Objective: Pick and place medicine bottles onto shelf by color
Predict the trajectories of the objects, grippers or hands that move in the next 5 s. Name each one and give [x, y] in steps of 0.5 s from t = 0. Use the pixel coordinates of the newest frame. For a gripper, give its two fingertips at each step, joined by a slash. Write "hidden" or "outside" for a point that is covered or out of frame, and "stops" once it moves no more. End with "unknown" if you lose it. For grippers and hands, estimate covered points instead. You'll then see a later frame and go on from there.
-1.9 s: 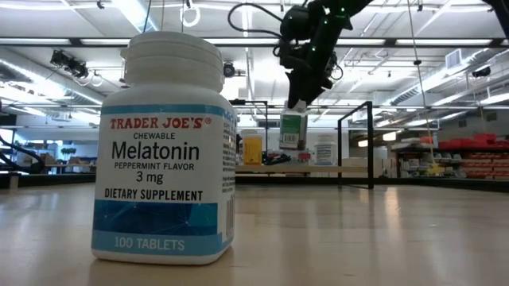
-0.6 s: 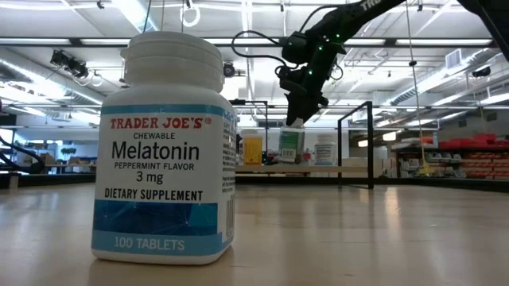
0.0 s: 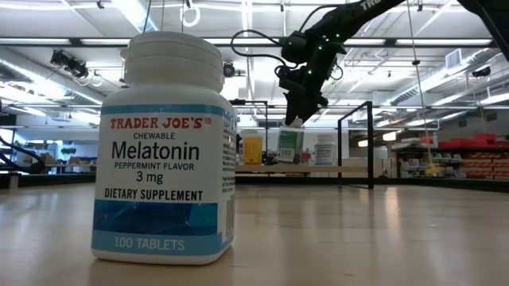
robot's right gripper: [288, 122]/[297, 125] [287, 122]/[297, 125] [285, 121]/[297, 125] [284, 121]/[295, 124] [282, 119]/[292, 122] [281, 119]/[293, 122] [284, 107]/[298, 113] [278, 60]/[294, 79] outside/[286, 23] outside outside

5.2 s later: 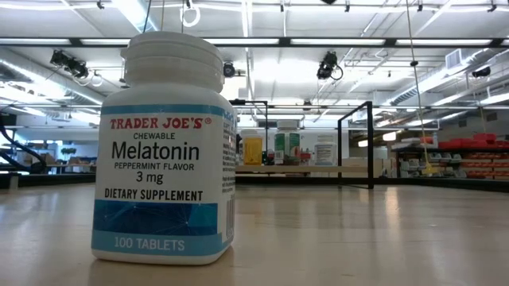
white and blue melatonin bottle: [165, 152] [165, 152] [165, 152] [164, 151] [162, 151] [162, 151] [162, 151] [162, 151] [162, 151] [162, 151] [144, 151]
robot's right gripper: outside outside/[219, 48] [156, 6]/[212, 84] [161, 4]/[201, 83] outside/[194, 86] [198, 50]/[211, 119] [172, 37]/[196, 107] [159, 21]/[191, 102] [164, 35]/[185, 101] [163, 29]/[180, 95] [144, 99]/[173, 143]

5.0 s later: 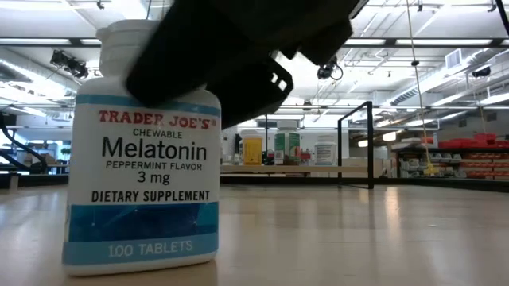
white and blue melatonin bottle: [144, 151] [144, 148] [145, 145] [227, 121] [282, 122] [295, 142] [297, 145] [302, 139] [304, 136] [303, 139] [302, 144]
robot's right gripper: [144, 99]/[173, 143] [141, 81]/[171, 128] [146, 88]/[167, 121] [227, 87]/[244, 94] [275, 112]/[288, 113] [287, 132]/[300, 132] [289, 137]/[302, 138] [304, 131]/[317, 134] [297, 126]/[308, 128] [295, 126]/[305, 127] [297, 131]/[308, 132]

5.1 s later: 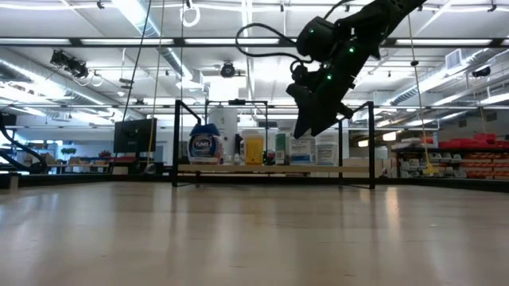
robot's right gripper: [297, 135]/[307, 137] [293, 137]/[303, 138] [292, 136]/[303, 138] [288, 133]/[300, 135] [287, 132]/[300, 135] [285, 130]/[299, 134] [290, 115]/[304, 120] [286, 99]/[300, 107] [271, 68]/[287, 84] [261, 23]/[275, 50] outside/[275, 21]

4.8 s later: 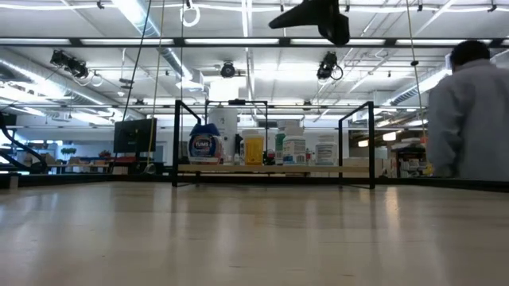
robot's left gripper: outside outside outside outside outside outside outside outside outside outside [111, 78]/[102, 60]
robot's right gripper: outside/[271, 29] outside/[278, 17] outside outside/[284, 7] outside/[282, 12] outside/[285, 7] outside/[294, 14] outside/[295, 16] outside/[294, 17] outside/[289, 25] [328, 17]/[334, 48]

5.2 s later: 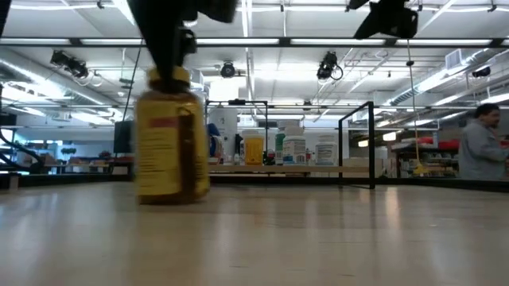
amber bottle with yellow label and cap: [171, 138] [218, 139] [253, 145] stops
robot's left gripper: [172, 94]/[165, 82] [225, 107]/[219, 101] [242, 100]/[231, 91] [197, 101]/[187, 86] [175, 61]/[160, 42] [126, 56]/[118, 31] [100, 48]/[84, 21] [98, 45]/[76, 19] [99, 41]/[78, 14] [105, 42]/[94, 14] [110, 43]/[105, 17]
robot's right gripper: [351, 13]/[356, 42] [343, 12]/[356, 37] [358, 0]/[369, 31] outside/[361, 25] outside/[329, 30] [285, 21]/[293, 53] [248, 63]/[271, 87] [240, 67]/[263, 87] [236, 79]/[259, 98] [236, 96]/[258, 111] [241, 101]/[259, 112]

